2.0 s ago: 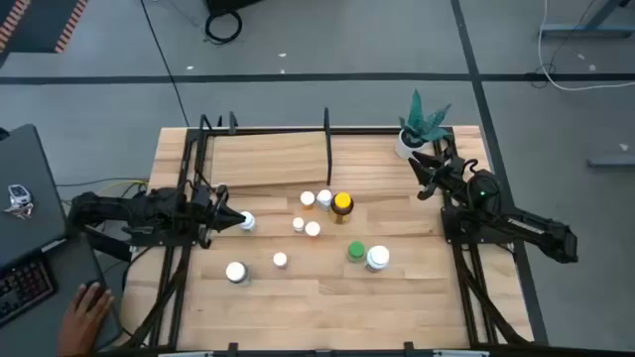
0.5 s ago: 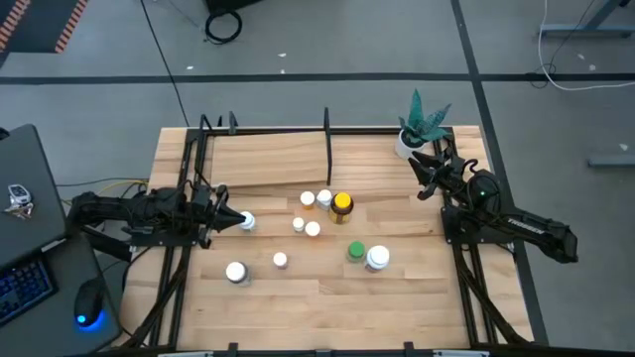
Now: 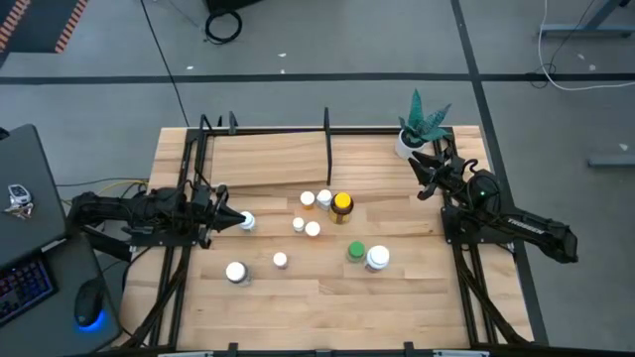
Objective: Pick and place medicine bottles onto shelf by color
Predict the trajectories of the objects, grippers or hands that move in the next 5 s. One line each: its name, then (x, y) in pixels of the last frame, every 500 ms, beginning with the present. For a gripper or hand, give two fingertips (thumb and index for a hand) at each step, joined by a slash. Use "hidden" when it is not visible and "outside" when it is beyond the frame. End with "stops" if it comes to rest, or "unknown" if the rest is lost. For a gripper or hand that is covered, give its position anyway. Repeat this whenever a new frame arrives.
robot's right gripper: (408, 158)/(412, 151) (408, 158)/(412, 152) (408, 158)/(412, 151) (408, 158)/(412, 151) (408, 158)/(412, 151) (427, 145)/(431, 139) (423, 143)/(425, 136) (392, 150)/(395, 143) (375, 162)/(377, 154) (366, 184)/(369, 167) (360, 188)/(363, 169)

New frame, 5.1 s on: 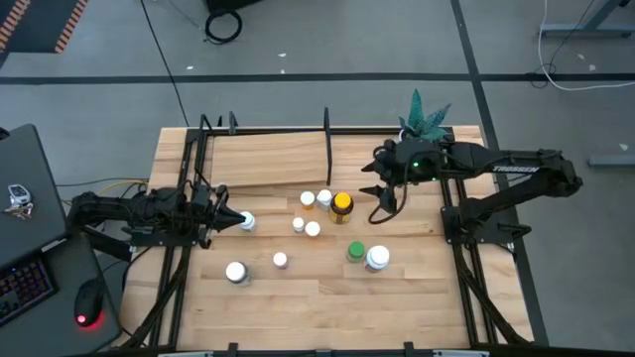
amber bottle with yellow cap: (341, 207) (341, 207) (341, 207) (341, 207) (341, 207) (339, 207) (328, 204) (316, 201) (294, 181) (291, 151) (299, 137)
robot's right gripper: (359, 191)/(361, 172) (352, 205)/(353, 186) (347, 215)/(348, 196) (344, 212)/(346, 191) (340, 212)/(342, 192) (341, 208)/(342, 194) (340, 207)/(342, 192) (321, 201)/(321, 185) (296, 180)/(295, 163) (291, 152)/(292, 137) (300, 133)/(301, 118)

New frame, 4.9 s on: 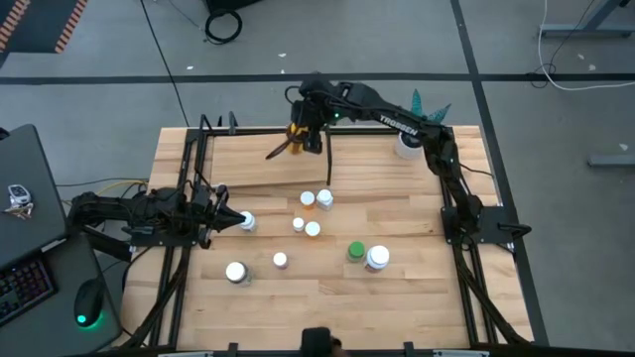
amber bottle with yellow cap: (297, 137) (307, 136) (307, 125) (311, 133) (312, 136) (312, 137) hidden (312, 137) stops
human hand: (335, 355)/(334, 343) (347, 348)/(341, 325) (352, 340)/(344, 316) (353, 344)/(346, 321) (352, 345)/(345, 319) (350, 346)/(343, 317) outside outside outside outside outside
robot's right gripper: (297, 137)/(298, 122) (305, 133)/(307, 120) (305, 125)/(308, 112) (308, 132)/(310, 119) (308, 135)/(311, 120) (301, 135)/(305, 115) (293, 154)/(294, 131) (300, 198)/(296, 175) (329, 227)/(326, 204) (343, 250)/(341, 228) (364, 256)/(367, 233)

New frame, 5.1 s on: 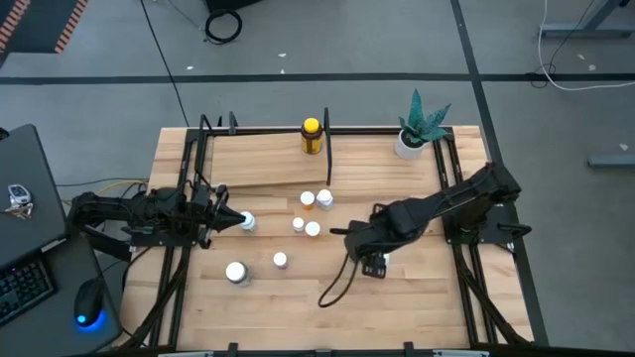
large white medicine bottle: (376, 259) hidden hidden hidden hidden hidden (314, 190) (312, 179) (311, 167) (310, 156) (309, 159)
robot's left gripper: (245, 218)/(245, 220) (245, 218)/(244, 220) (245, 218)/(245, 220) (245, 218)/(245, 220) (245, 218)/(244, 220) (245, 218)/(244, 220) (245, 218)/(245, 220) (245, 218)/(245, 220) (245, 218)/(245, 220) (245, 218)/(245, 220) (237, 208)/(236, 210)
robot's right gripper: (369, 258)/(373, 235) (375, 270)/(381, 244) (377, 268)/(382, 247) (379, 265)/(384, 244) (379, 242)/(386, 221) (345, 223)/(348, 202) (319, 197)/(317, 176) (303, 168)/(301, 148) (305, 166)/(303, 147) (313, 162)/(310, 143) (321, 167)/(319, 148)

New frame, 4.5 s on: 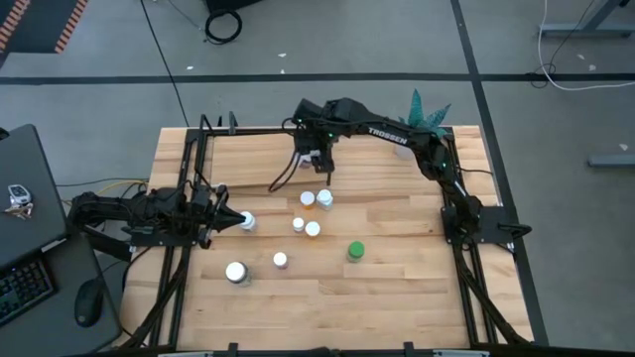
large white medicine bottle: (310, 156) (309, 159) (309, 163) (308, 164) (308, 165) (309, 164) (314, 162) (329, 164) (370, 155) (377, 149) (375, 146)
robot's left gripper: (245, 218)/(245, 220) (237, 208)/(236, 210) (238, 209)/(237, 211) (239, 210)/(239, 212) (239, 210)/(239, 212) (242, 212)/(241, 214) stops
robot's right gripper: (313, 162)/(310, 143) (321, 167)/(319, 148) (313, 169)/(311, 150) (311, 169)/(308, 150) (310, 170)/(308, 152) (313, 171)/(310, 151) (312, 168)/(310, 148) (311, 164)/(310, 154) (327, 166)/(326, 152) (361, 165)/(365, 152) (363, 159)/(365, 139)

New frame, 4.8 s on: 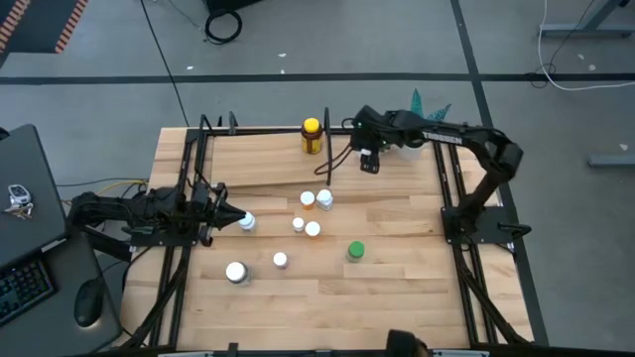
large white medicine bottle: (376, 147) (375, 145) (373, 143) (373, 146) (374, 155) (369, 166) (339, 180) (315, 187) (308, 192) (305, 193) (303, 194)
human hand: (418, 355)/(421, 344) (417, 347)/(417, 328) (416, 339)/(414, 312) (416, 334)/(412, 302) outside outside outside outside outside outside outside
robot's left gripper: (246, 214)/(245, 216) (246, 214)/(245, 216) (246, 209)/(246, 211) (246, 206)/(246, 209) (246, 206)/(246, 208) (246, 197)/(246, 200) (259, 188)/(262, 201) (273, 182)/(279, 203) (289, 178)/(295, 203) (295, 180)/(300, 205) (296, 183)/(299, 202)
robot's right gripper: (363, 159)/(367, 142) (366, 153)/(369, 132) (371, 150)/(371, 129) (371, 153)/(370, 134) (375, 159)/(375, 144) (367, 177)/(366, 160) (342, 198)/(336, 179) (315, 196)/(313, 175) (307, 206)/(304, 185) stops

